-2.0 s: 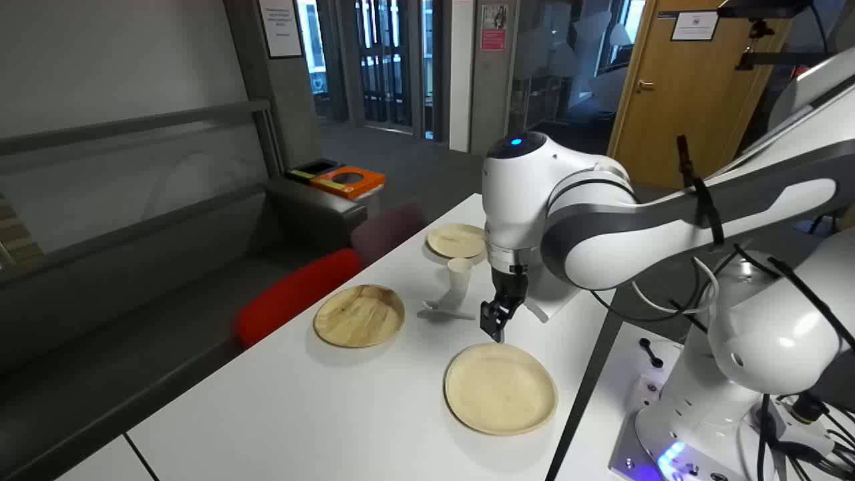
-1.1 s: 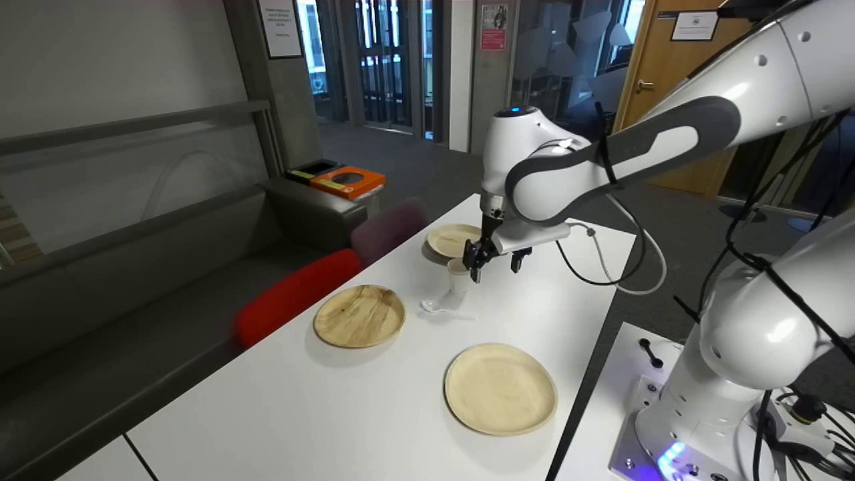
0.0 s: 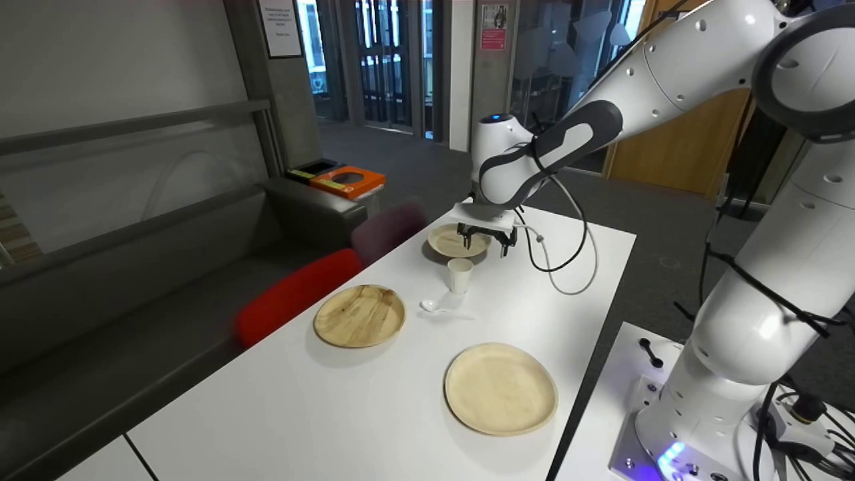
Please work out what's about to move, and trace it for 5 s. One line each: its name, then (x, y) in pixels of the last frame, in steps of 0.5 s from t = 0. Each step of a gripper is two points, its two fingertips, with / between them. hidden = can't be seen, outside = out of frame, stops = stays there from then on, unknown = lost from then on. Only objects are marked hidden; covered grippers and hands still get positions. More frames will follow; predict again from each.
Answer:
gripper: (501, 255)/(469, 248) (491, 252)/(461, 241) (481, 249)/(459, 233) (481, 259)/(459, 244) (480, 268)/(459, 254) (480, 269)/(460, 257) (478, 269)/(461, 258) (478, 271)/(461, 261) (476, 274)/(463, 266) (474, 272)/(463, 265) (469, 269)/(468, 269)

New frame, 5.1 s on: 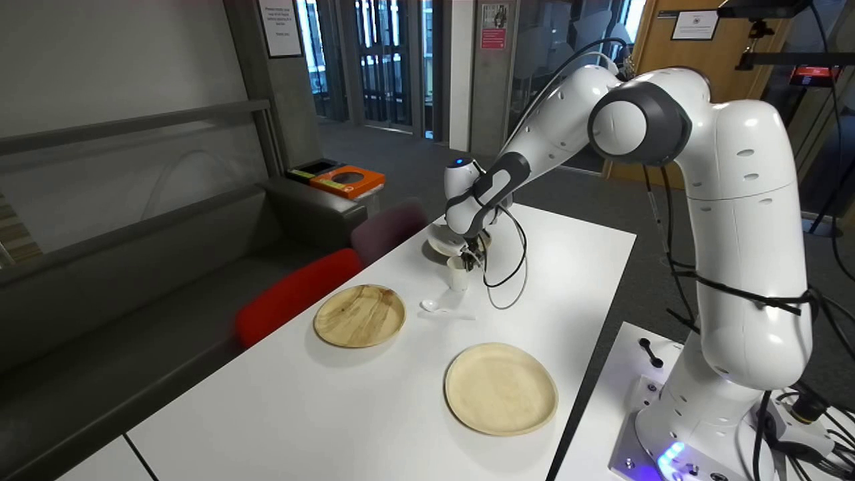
gripper: (469, 269)/(468, 269) (470, 271)/(466, 268) (469, 271)/(466, 269) (469, 271)/(465, 269) (469, 271)/(465, 269) (469, 270)/(466, 269) (467, 269)/(467, 269) (468, 269)/(466, 268) (467, 269)/(467, 269) (467, 268)/(466, 268) (459, 248)/(459, 248)

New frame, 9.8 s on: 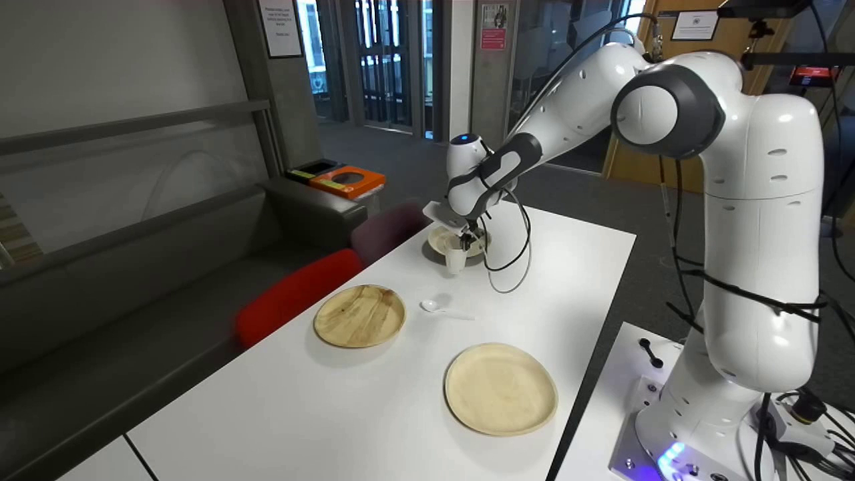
white paper cup: (456, 255) (456, 260) (446, 233) hidden (437, 271) (449, 278) (469, 286) (484, 288) (479, 279) (474, 270) (466, 267)
white paper cup: (456, 259) (454, 264) (444, 237) hidden (434, 275) (448, 282) (469, 290) (484, 292) (479, 283) (474, 274) (466, 271)
gripper: (466, 249)/(465, 248) (468, 259)/(467, 258) (455, 222)/(454, 221) (470, 246)/(469, 245) (461, 277)/(460, 277) (457, 260)/(456, 260) (488, 287)/(487, 287) (494, 276)/(493, 276) (478, 258)/(477, 258) (484, 266)/(483, 266) (480, 268)/(479, 268)

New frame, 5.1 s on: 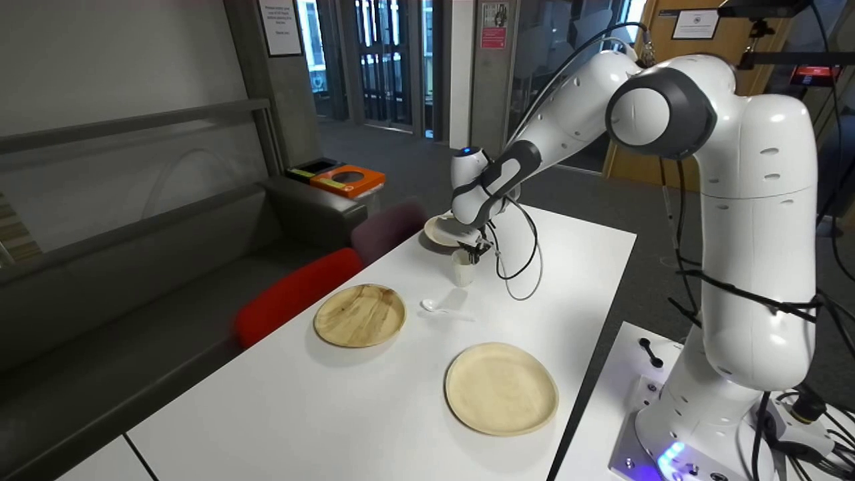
white paper cup: (464, 266) (452, 238) (470, 240) (489, 243) (509, 250) (527, 284) (528, 292) (522, 278) (501, 267) (487, 267) (474, 267)
white paper cup: (464, 270) (451, 242) (469, 244) (490, 247) (510, 254) (529, 288) (531, 295) (525, 281) (504, 270) (489, 272) (478, 281)
gripper: (475, 263)/(474, 263) (466, 236)/(465, 236) (464, 192)/(463, 192) (516, 192)/(515, 192) (521, 239)/(520, 239) (533, 274)/(532, 274) (537, 274)/(537, 274) (518, 267)/(518, 267) (503, 253)/(502, 254) (492, 253)/(491, 253) (484, 252)/(484, 252)

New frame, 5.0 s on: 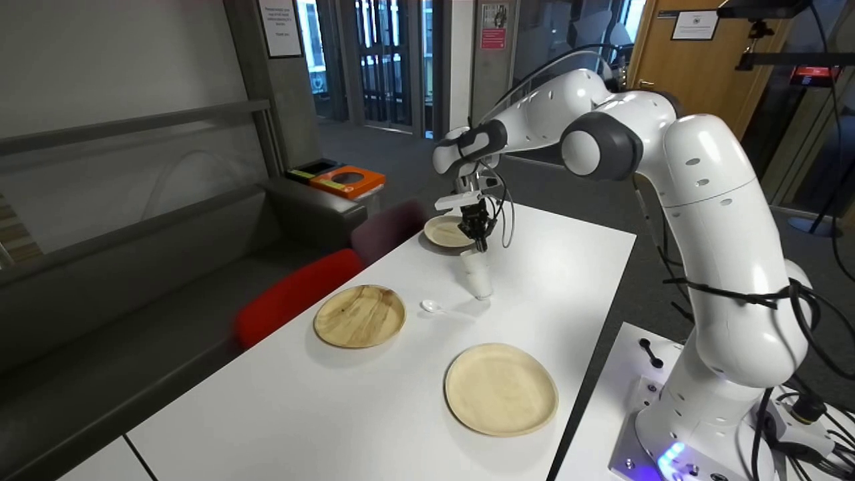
white paper cup: (474, 267) (462, 255) (454, 236) (465, 218) (489, 237) (479, 238) (463, 248) stops
white paper cup: (478, 281) (477, 293) (489, 298) stops
gripper: (484, 252)/(484, 252) (472, 245)/(472, 245) (465, 232)/(465, 231) (474, 218)/(474, 218) (496, 234)/(496, 233) (485, 233)/(484, 232) (469, 246)/(468, 246) (467, 248)/(467, 247) (467, 251)/(461, 246) (472, 222)/(455, 210) (496, 245)/(470, 237)

